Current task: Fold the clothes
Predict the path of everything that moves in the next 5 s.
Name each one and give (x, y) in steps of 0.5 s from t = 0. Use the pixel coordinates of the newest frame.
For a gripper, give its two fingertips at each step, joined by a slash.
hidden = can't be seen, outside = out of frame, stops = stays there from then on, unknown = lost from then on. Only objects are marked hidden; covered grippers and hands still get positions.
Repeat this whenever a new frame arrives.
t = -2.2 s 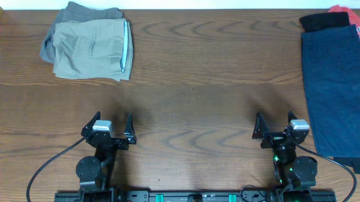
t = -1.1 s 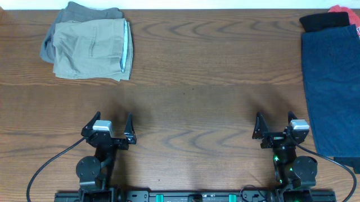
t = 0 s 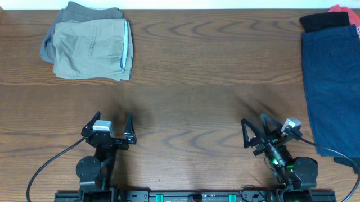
navy blue shorts: (336, 93) (336, 93) (336, 93) (336, 93) (336, 93) (336, 93) (337, 93) (338, 94) (340, 95) (334, 95) (320, 93)
right gripper: (243, 120)/(263, 114) (253, 117)/(270, 106) (266, 69)/(298, 65) (277, 36)/(306, 36) (284, 38)/(308, 38) (289, 46)/(310, 47) (295, 49)/(308, 49) (299, 49)/(307, 50) (303, 49)/(307, 50) (296, 44)/(300, 45) (280, 40)/(283, 41)

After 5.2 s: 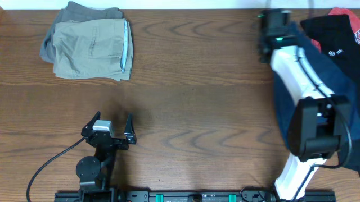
navy blue shorts: (315, 93) (247, 99) (213, 102) (213, 102) (213, 102) (213, 102) (213, 102) (213, 101) (213, 96) (220, 91) (225, 89)
right gripper: (273, 38)/(276, 39) (190, 56)/(192, 54) (160, 105)/(170, 98) (221, 89)/(224, 77) (258, 93)/(262, 80) (259, 107)/(264, 91) (261, 110)/(265, 97) (264, 104)/(266, 99) (267, 94)/(268, 90) (271, 75)/(276, 64) (259, 67)/(264, 51)

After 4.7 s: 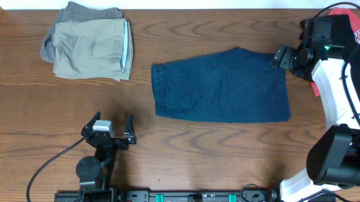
left gripper: (99, 112)/(130, 113) (99, 112)/(130, 113) (99, 112)/(130, 113) (99, 112)/(130, 113) (99, 112)/(130, 113) (99, 112)/(130, 113) (99, 112)/(130, 113) (106, 112)/(134, 115) (114, 113)/(140, 117) (119, 114)/(142, 118) (118, 98)/(141, 98)
right gripper: (273, 65)/(280, 49) (250, 68)/(254, 52) (217, 89)/(217, 71) (203, 103)/(203, 88) (214, 90)/(217, 76) (250, 77)/(257, 62) (286, 64)/(297, 49) (293, 61)/(305, 46) stops

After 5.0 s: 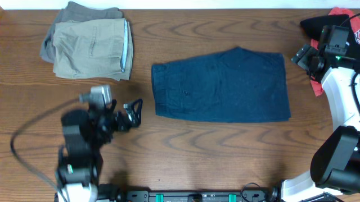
navy blue shorts: (225, 89) (225, 89) (225, 89) (225, 89) (225, 89) (225, 89) (217, 92) (188, 103) (165, 111) stops
left gripper: (115, 100)/(141, 100) (136, 84)/(145, 93) (149, 78)/(153, 96) (160, 79)/(161, 98) (163, 81)/(164, 94) (161, 86)/(162, 92) (152, 93)/(152, 96) (128, 100)/(129, 104) (122, 100)/(122, 104) (137, 96)/(137, 99) (157, 90)/(157, 94)

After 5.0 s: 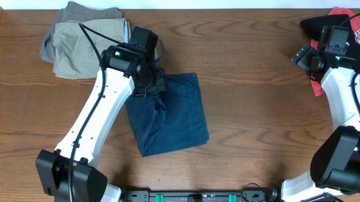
navy blue shorts: (165, 112) (176, 114) (178, 114) (187, 118) (193, 122) stops
left gripper: (158, 90)/(159, 93) (172, 93)/(172, 97) (179, 98)/(180, 101) (191, 102)/(192, 105) (205, 106)/(205, 109) (209, 103)/(206, 113) (216, 106)/(212, 118) (220, 108)/(216, 120) (225, 111)/(221, 125) (229, 113)/(224, 131) (229, 114)/(224, 132)

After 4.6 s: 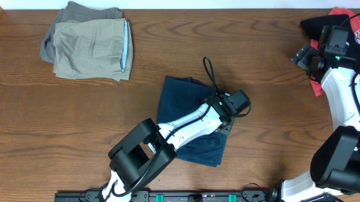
left gripper: (229, 114)/(224, 132) (229, 114)/(224, 132) (231, 114)/(225, 132) (231, 114)/(226, 132) (232, 115)/(227, 132) (233, 116)/(228, 134) (238, 118)/(233, 136) (239, 118)/(234, 136) (237, 119)/(231, 135) stops

